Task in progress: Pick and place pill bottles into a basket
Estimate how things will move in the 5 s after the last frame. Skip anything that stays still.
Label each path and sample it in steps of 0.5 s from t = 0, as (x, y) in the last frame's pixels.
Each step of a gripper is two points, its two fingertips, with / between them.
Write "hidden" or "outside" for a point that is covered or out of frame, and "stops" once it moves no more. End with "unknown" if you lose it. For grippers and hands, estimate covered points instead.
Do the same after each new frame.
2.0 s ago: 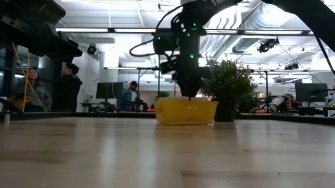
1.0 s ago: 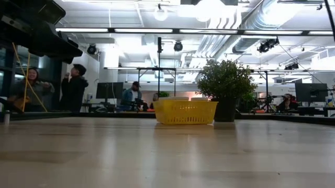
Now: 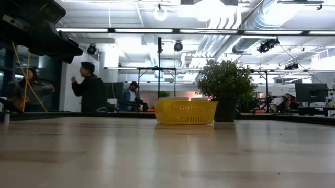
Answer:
amber pill bottle: hidden hidden hidden hidden hidden hidden hidden (264, 78) (174, 66) (167, 74) (166, 80)
robot's right gripper: outside outside outside outside outside outside outside (288, 71)/(257, 78) (176, 61)/(171, 64) (166, 65)/(163, 68) (165, 76)/(162, 78)

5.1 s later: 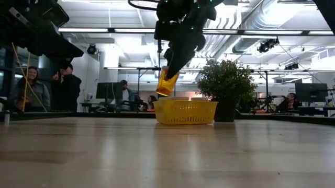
amber pill bottle: (167, 81) (170, 92) (173, 93) hidden hidden hidden hidden hidden hidden hidden hidden
robot's left gripper: (82, 55)/(79, 52) (82, 55)/(79, 52) (81, 55)/(79, 52) (81, 55)/(79, 52) (82, 54)/(79, 52) (82, 54)/(80, 51) (83, 52)/(81, 50) (85, 47)/(83, 45) (85, 47)/(83, 45) (84, 47)/(81, 44) (85, 44)/(82, 41)
robot's right gripper: (166, 76)/(163, 79) (169, 88)/(166, 90) (173, 89)/(170, 91) (174, 92)/(170, 94) (170, 71)/(168, 75) (190, 8)/(180, 22) outside outside outside outside outside/(119, 20)

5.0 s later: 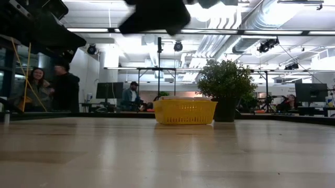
robot's right gripper: outside/(119, 20) outside outside (243, 5)/(229, 30) outside outside outside outside outside outside outside

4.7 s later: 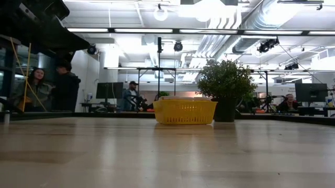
amber pill bottle: hidden hidden hidden hidden hidden hidden (244, 66) (217, 73) (190, 80) (184, 82) (184, 84)
robot's right gripper: outside outside outside outside outside outside (238, 63)/(233, 68) (195, 69)/(194, 73) (183, 78)/(182, 80) (181, 82)/(181, 84) (181, 82)/(181, 85)

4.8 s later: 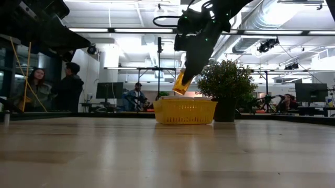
amber pill bottle: (183, 82) (185, 86) (187, 90) (188, 93) (188, 95) stops
robot's left gripper: (89, 44)/(87, 42) (89, 43)/(87, 41) (89, 43)/(87, 41) (89, 43)/(88, 41) (89, 43)/(88, 41) (89, 43)/(88, 41) (92, 35)/(90, 33) (96, 22)/(95, 21) (96, 45)/(95, 44) (88, 40)/(87, 39) (84, 38)/(82, 37)
robot's right gripper: (181, 82)/(181, 85) (182, 92)/(182, 94) (186, 93)/(185, 96) (188, 93)/(186, 97) (189, 94)/(187, 98) (190, 96)/(188, 98) (177, 58)/(175, 65) (213, 28)/(212, 29) (237, 37)/(237, 37) (264, 35)/(264, 35) (265, 47)/(265, 47)

